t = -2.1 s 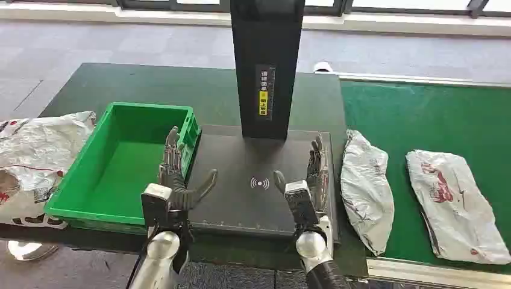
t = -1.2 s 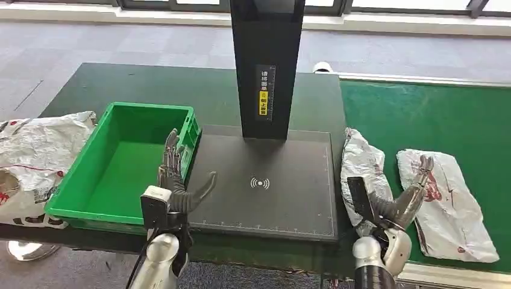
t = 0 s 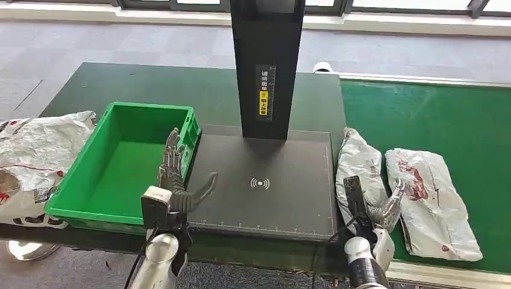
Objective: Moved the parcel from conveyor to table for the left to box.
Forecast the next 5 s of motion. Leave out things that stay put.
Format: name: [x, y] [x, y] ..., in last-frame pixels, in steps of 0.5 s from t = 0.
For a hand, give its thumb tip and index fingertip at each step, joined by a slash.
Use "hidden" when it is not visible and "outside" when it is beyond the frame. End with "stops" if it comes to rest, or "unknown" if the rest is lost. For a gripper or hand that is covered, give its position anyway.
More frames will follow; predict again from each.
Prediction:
narrow crumpled white parcel: [361, 183] [361, 182] [407, 148] [414, 113] [338, 123] [270, 172] [268, 179] [268, 187] [269, 190] [269, 196] [270, 196]
flat white parcel with red print: [431, 205] [425, 204] [419, 204] [413, 203] [406, 202] [400, 202] [394, 201] [388, 200] [382, 199] stops
left robot hand: [214, 173]/[176, 129] [215, 174]/[177, 129] [214, 174]/[176, 129] [214, 174]/[175, 130] [214, 174]/[176, 130] [210, 172]/[173, 130] [216, 170]/[179, 126] [240, 169]/[207, 119] [259, 169]/[251, 133] [274, 184]/[273, 160] [278, 186]/[279, 164]
right robot hand: [363, 204]/[400, 180] [359, 201]/[382, 194] [393, 180]/[423, 179] [395, 160]/[428, 157] [328, 161]/[353, 150] [270, 177]/[281, 163] [309, 183]/[332, 148] [399, 207]/[468, 122] [490, 263]/[508, 154] [509, 273]/[510, 164] [509, 273]/[510, 166]

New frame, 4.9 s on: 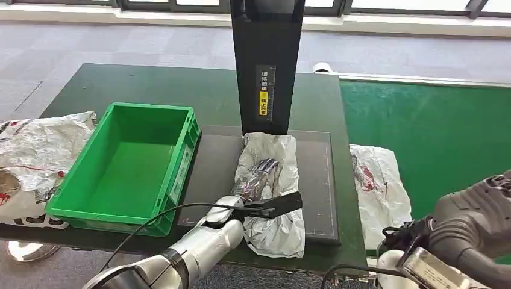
narrow crumpled white parcel: [270, 196] [271, 196] [250, 172] [230, 147] [193, 144] [146, 155] [108, 164] [107, 162] [114, 156] [138, 160] [149, 170]
wide white parcel with faded print: hidden hidden hidden hidden hidden hidden [506, 172] [505, 177] [504, 184] [502, 188] [500, 192]
left robot hand: [278, 185]/[278, 162] [278, 188]/[282, 169] [255, 160]/[251, 142] [232, 133]/[220, 115] [190, 128]/[169, 109] [135, 138]/[105, 117] [92, 145]/[50, 119] [81, 144]/[24, 108] [80, 142]/[16, 106] [116, 136]/[57, 99] [137, 130]/[91, 112]
right robot hand: [509, 273]/[510, 166] [509, 274]/[510, 166] [509, 274]/[510, 164] [509, 274]/[510, 163] [509, 273]/[510, 165] [509, 272]/[510, 171] [509, 269]/[510, 173] [477, 225]/[495, 158] [431, 175]/[469, 158] [431, 181]/[466, 172] [429, 182]/[463, 174]

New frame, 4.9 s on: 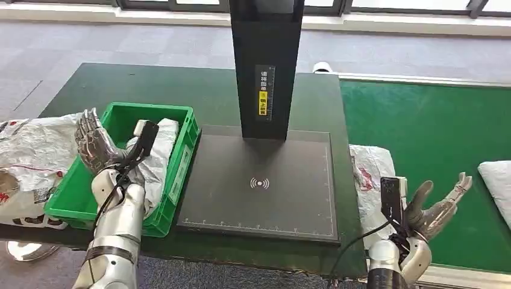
narrow crumpled white parcel: [150, 169] [145, 171] [139, 173] stops
wide white parcel with faded print: [501, 192] [500, 195] [499, 199] [497, 202] [495, 205] [493, 207] [490, 209] [486, 210] [481, 209] [477, 209] [475, 210]
left robot hand: [141, 128]/[93, 109] [125, 138]/[79, 122] [109, 148]/[65, 135] [101, 151]/[50, 139] [100, 150]/[35, 137] [98, 149]/[20, 135] [102, 148]/[18, 131] [107, 149]/[23, 127] [109, 149]/[25, 126] [109, 150]/[25, 127] [106, 155]/[19, 130]
right robot hand: [429, 182]/[463, 173] [431, 184]/[465, 176] [433, 187]/[467, 179] [427, 194]/[465, 187] [417, 203]/[460, 199] [406, 213]/[455, 211] [397, 220]/[439, 214] [390, 223]/[417, 211] [384, 220]/[401, 211] [378, 216]/[388, 209] [378, 212]/[388, 206]

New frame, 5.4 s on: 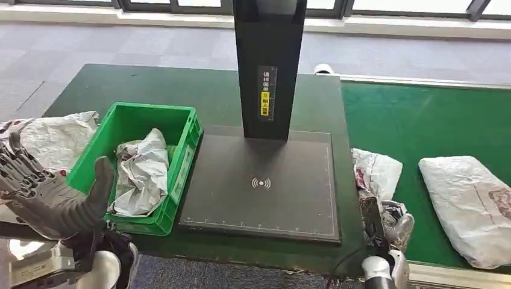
flat white parcel with red print: [378, 196] [391, 182] [426, 164] [353, 175] [269, 191] [266, 193] [263, 196] stops
wide white parcel with faded print: [473, 211] [469, 210] [463, 210] [457, 209] [452, 208] [447, 208] [442, 207] [435, 206] [429, 205] [423, 204] [416, 205]
left robot hand: [103, 158]/[15, 133] [101, 160]/[11, 136] [100, 160]/[10, 137] [105, 159]/[17, 135] [111, 157]/[25, 132] [112, 156]/[28, 131] [114, 155]/[31, 129] [183, 155]/[129, 110] [241, 158]/[214, 103] [252, 173]/[249, 149] [262, 186]/[259, 170]
right robot hand: [378, 209]/[388, 204] [424, 195]/[438, 193] [463, 192]/[482, 191] [386, 186]/[402, 183] [302, 181]/[316, 172] [302, 183]/[325, 160] [303, 184]/[334, 147] [357, 180]/[432, 153] [402, 178]/[510, 159] [409, 181]/[510, 165] [407, 181]/[510, 165]

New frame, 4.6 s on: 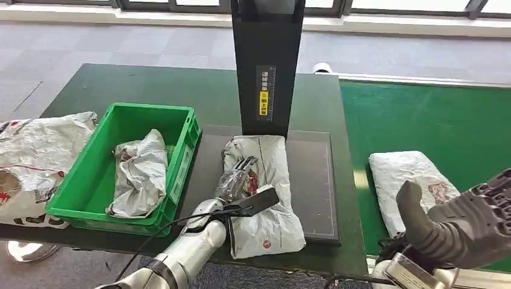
flat white parcel with red print: [262, 197] [262, 196] [263, 196] [218, 158] [173, 121] [118, 126] [88, 147] [91, 160] stops
wide white parcel with faded print: [422, 204] [415, 205] [408, 206] [402, 205] [396, 203] [392, 203] [389, 203] stops
left robot hand: [254, 176]/[255, 158] [264, 188]/[260, 173] [259, 190]/[255, 176] [215, 157]/[206, 143] [171, 125]/[156, 111] [111, 127]/[94, 116] [75, 138]/[45, 123] [83, 142]/[32, 111] [118, 142]/[58, 115] [149, 155]/[94, 118] [160, 161]/[108, 118]
right robot hand: [410, 182]/[510, 166] [406, 181]/[510, 165] [404, 180]/[510, 164] [403, 180]/[510, 163] [402, 180]/[510, 162] [403, 182]/[510, 164] [403, 184]/[510, 166] [399, 184]/[510, 165] [395, 173]/[484, 154] [394, 186]/[464, 172] [387, 205]/[439, 188]

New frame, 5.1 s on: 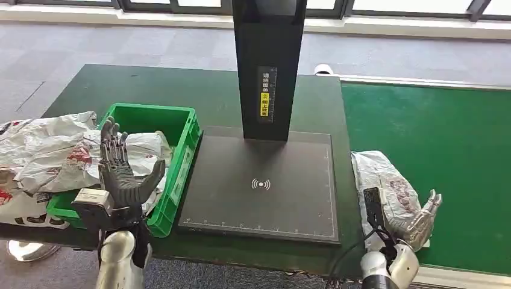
wide white parcel with faded print: [387, 203] [386, 203] [391, 201] [395, 200] [473, 184] [348, 169] [273, 192] stops
left robot hand: [161, 161]/[110, 118] [161, 163]/[110, 120] [161, 165]/[110, 122] [161, 168]/[110, 125] [162, 165]/[112, 122] [161, 161]/[109, 119] [163, 160]/[110, 118] [178, 161]/[127, 115] [193, 162]/[145, 112] [225, 169]/[190, 114] [259, 179]/[240, 118]
right robot hand: [385, 209]/[434, 191] [382, 216]/[411, 200] [387, 211]/[417, 197] [393, 206]/[423, 195] [483, 204]/[510, 200] [351, 172]/[373, 162] [299, 184]/[315, 172] [352, 188]/[394, 162] [406, 192]/[473, 152] [448, 208]/[507, 168] [475, 228]/[510, 196]

